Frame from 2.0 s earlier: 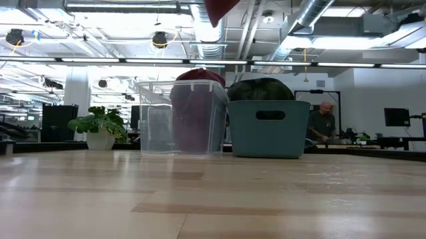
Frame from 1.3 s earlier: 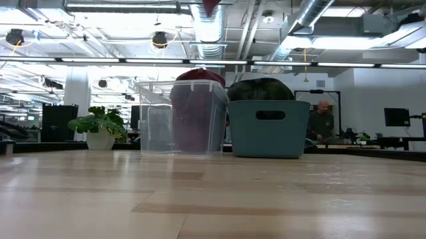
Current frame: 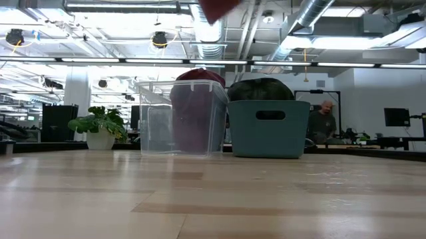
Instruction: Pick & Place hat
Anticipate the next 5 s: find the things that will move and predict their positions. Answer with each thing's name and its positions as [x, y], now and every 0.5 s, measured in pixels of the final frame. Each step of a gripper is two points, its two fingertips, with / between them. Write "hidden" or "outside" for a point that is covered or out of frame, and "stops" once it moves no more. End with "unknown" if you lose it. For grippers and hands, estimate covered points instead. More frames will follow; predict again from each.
maroon baseball cap: [219, 4] hidden hidden [241, 7] [234, 5] [234, 5] [234, 5] [233, 4] [177, 5] [189, 12] [195, 19]
robot's right gripper: outside outside outside outside outside outside outside outside outside outside outside/[279, 10]

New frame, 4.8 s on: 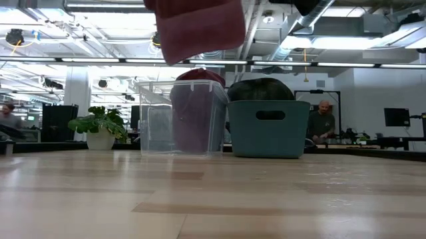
maroon baseball cap: [198, 17] [189, 23] [188, 49] [192, 81] [191, 96] [189, 103] [191, 102] [191, 103] stops
robot's left gripper: outside outside [183, 16]/[183, 16] [191, 51]/[191, 51] [190, 64]/[190, 64] [183, 78]/[183, 78] [187, 72]/[187, 72] [186, 73]/[186, 72] [181, 79]/[183, 77] [179, 80]/[182, 79] [172, 80]/[175, 79]
robot's right gripper: outside [303, 6]/[291, 24] [307, 30]/[292, 47] [301, 80]/[287, 91] [314, 33]/[295, 53] [318, 30]/[298, 50] [308, 34]/[291, 53] [309, 34]/[291, 53] [309, 34]/[291, 53] [309, 35]/[292, 54] [311, 37]/[294, 55]

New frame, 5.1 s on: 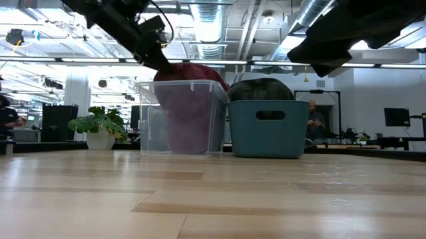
robot's left gripper: [171, 74]/[174, 73] [166, 47]/[169, 46] [183, 48]/[180, 42] [189, 72]/[190, 70] [194, 70]/[198, 68] [198, 83]/[203, 82] [198, 55]/[202, 52] outside outside outside outside
robot's right gripper: [311, 38]/[294, 56] [311, 38]/[294, 56] [320, 16]/[298, 37] outside/[298, 13] outside/[298, 15] outside/[298, 15] outside/[296, 16] outside outside [209, 32]/[209, 32] [217, 52]/[217, 52]

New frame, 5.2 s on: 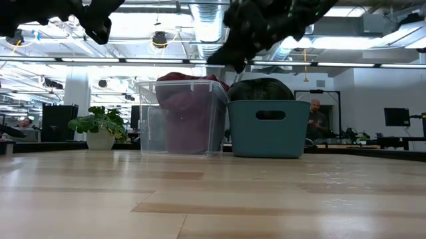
robot's left gripper: outside outside outside outside outside [133, 4]/outside [148, 31]/[139, 12] [154, 39]/[148, 21] [123, 43]/[113, 22] [123, 59]/[119, 43] [123, 58]/[120, 43]
robot's right gripper: [210, 55]/[210, 55] [211, 83]/[211, 83] [232, 92]/[232, 92] [231, 79]/[231, 79] [238, 44]/[238, 44] [278, 5]/[278, 5] [327, 49]/[327, 49] [332, 66]/[332, 66] stops

